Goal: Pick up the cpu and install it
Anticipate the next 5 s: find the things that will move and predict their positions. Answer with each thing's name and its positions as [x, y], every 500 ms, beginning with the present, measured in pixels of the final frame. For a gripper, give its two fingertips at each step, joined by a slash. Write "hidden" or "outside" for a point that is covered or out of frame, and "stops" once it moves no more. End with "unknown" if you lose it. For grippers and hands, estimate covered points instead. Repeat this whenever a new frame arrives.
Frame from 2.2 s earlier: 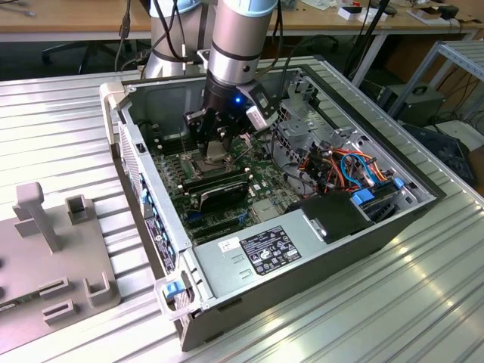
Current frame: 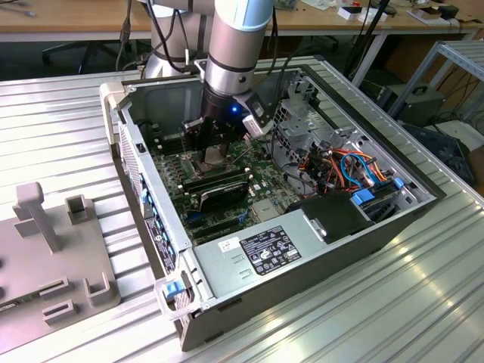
square silver CPU: [214, 156] [214, 156] [213, 157] [213, 157] [213, 156] [213, 154] [214, 153] [214, 151] [214, 149] [215, 147] [215, 144]
gripper: [222, 154]/[203, 159] [222, 154]/[203, 159] [221, 155]/[202, 160] [221, 155]/[202, 160] [221, 154]/[202, 159] [222, 151]/[203, 156] [223, 149]/[203, 154] [223, 148]/[203, 153] [223, 146]/[204, 151] [224, 144]/[204, 149] [224, 141]/[204, 146]

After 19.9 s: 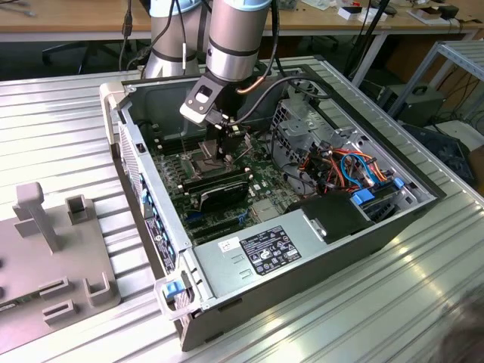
gripper: [220, 156]/[211, 140] [220, 156]/[211, 140] [220, 158]/[211, 143] [220, 159]/[210, 144] [220, 161]/[210, 146] [219, 163]/[210, 148] stops

